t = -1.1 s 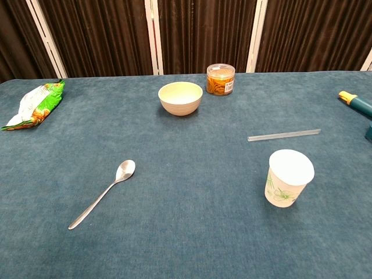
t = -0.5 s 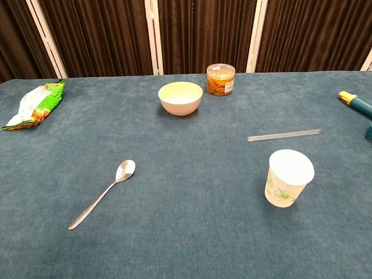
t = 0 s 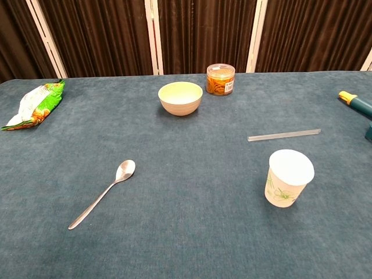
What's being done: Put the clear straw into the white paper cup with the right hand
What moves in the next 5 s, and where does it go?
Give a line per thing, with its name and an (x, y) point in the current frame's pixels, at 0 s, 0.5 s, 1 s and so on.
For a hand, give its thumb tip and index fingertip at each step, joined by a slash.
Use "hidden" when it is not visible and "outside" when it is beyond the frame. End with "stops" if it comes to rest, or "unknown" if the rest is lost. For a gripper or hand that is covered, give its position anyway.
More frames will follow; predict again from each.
clear straw: (284, 135) (284, 135) (284, 135) (284, 135) (284, 135) (284, 135) (284, 135) (284, 136) (284, 133) (287, 101) (289, 53)
right robot hand: outside outside (300, 89)/(296, 71) (273, 121)/(269, 109) (271, 129)/(268, 119) (269, 135)/(264, 126) (271, 139)/(268, 131) (272, 142)/(270, 134) (271, 136)/(271, 129) (273, 101)/(274, 94) (281, 40)/(284, 36)

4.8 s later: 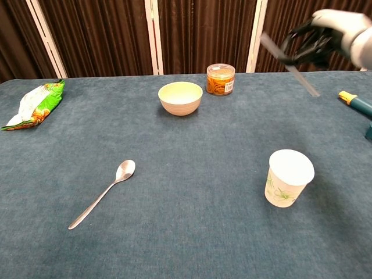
clear straw: (291, 66) (285, 25) (258, 62) (265, 87) (284, 105) (295, 115) (301, 126) (286, 143) (281, 149) stops
right robot hand: (279, 59)/(282, 52) (284, 4)/(287, 3) (256, 46)/(262, 40) (263, 72)/(268, 65) (282, 90)/(287, 83) (294, 98)/(300, 92) (298, 109)/(306, 103) (304, 106)/(307, 94) outside outside outside

